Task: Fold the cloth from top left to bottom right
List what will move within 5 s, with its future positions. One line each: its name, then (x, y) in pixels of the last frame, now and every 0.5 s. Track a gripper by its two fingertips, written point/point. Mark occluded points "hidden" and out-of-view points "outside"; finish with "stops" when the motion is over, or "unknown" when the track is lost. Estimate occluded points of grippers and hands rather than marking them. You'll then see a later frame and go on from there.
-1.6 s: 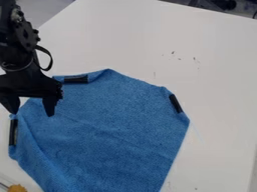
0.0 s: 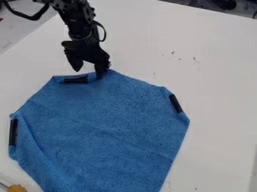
blue cloth with black tape: (98, 138) (98, 138) (98, 138) (98, 138) (98, 138) (98, 138) (98, 138) (95, 136) (92, 131) (95, 143) (95, 144)
black robot gripper: (77, 72)/(99, 79) (84, 77)/(93, 79) (87, 78)/(90, 79) (85, 77)/(91, 79) (83, 76)/(95, 81) (84, 77)/(97, 82) (88, 79)/(92, 81) (84, 75)/(88, 76) (81, 69)/(85, 70) (79, 117)/(86, 117) (77, 136)/(95, 137)

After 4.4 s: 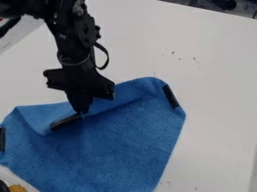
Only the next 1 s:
black robot gripper: (79, 113)/(84, 113) (78, 132)/(93, 133) (76, 152)/(102, 152)

